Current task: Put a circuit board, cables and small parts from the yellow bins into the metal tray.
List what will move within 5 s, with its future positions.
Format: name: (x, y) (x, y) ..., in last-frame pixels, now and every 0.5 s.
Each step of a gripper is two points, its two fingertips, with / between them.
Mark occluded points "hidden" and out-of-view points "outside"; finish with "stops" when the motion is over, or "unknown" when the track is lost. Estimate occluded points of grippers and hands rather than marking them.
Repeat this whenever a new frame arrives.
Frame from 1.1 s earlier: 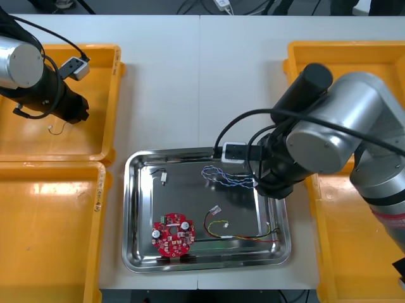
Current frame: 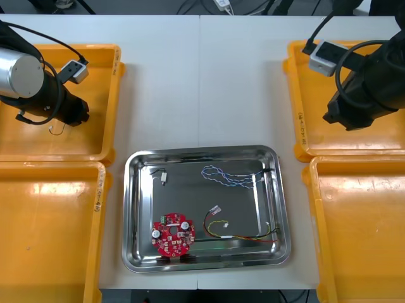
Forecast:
short black wire with small connectors: (60, 126) (60, 127) (54, 132) (62, 129) (74, 124) (87, 120) (120, 126) (145, 151) (161, 174) (166, 183) (166, 183)
robot's left gripper: (86, 118)/(70, 111) (80, 115)/(77, 114) (77, 122)/(74, 121) (72, 121)/(69, 119) (80, 105)/(76, 104) (93, 101)/(88, 101) (133, 106)/(128, 106) (156, 130)/(151, 131) (169, 157)/(165, 158) (176, 169)/(172, 169) (188, 164)/(167, 166)
robot's right gripper: (327, 118)/(341, 99) (352, 114)/(375, 105) (374, 122)/(400, 118) (373, 126)/(398, 125) (381, 136)/outside (387, 133)/outside (392, 140)/outside (391, 144)/outside (388, 142)/outside stops

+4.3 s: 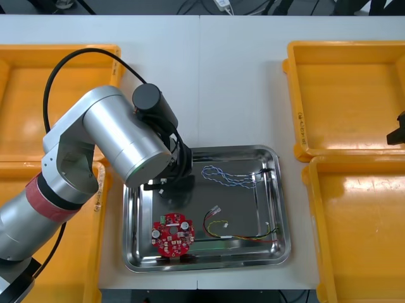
robot's left gripper: (174, 167)/(170, 167) (185, 165)/(168, 166) (188, 164)/(167, 166) (192, 167)/(171, 168) (176, 143)/(154, 144) (122, 112)/(97, 117) (78, 77)/(54, 81) (48, 102)/(25, 106) (17, 122)/outside (9, 139)/outside (16, 157)/outside

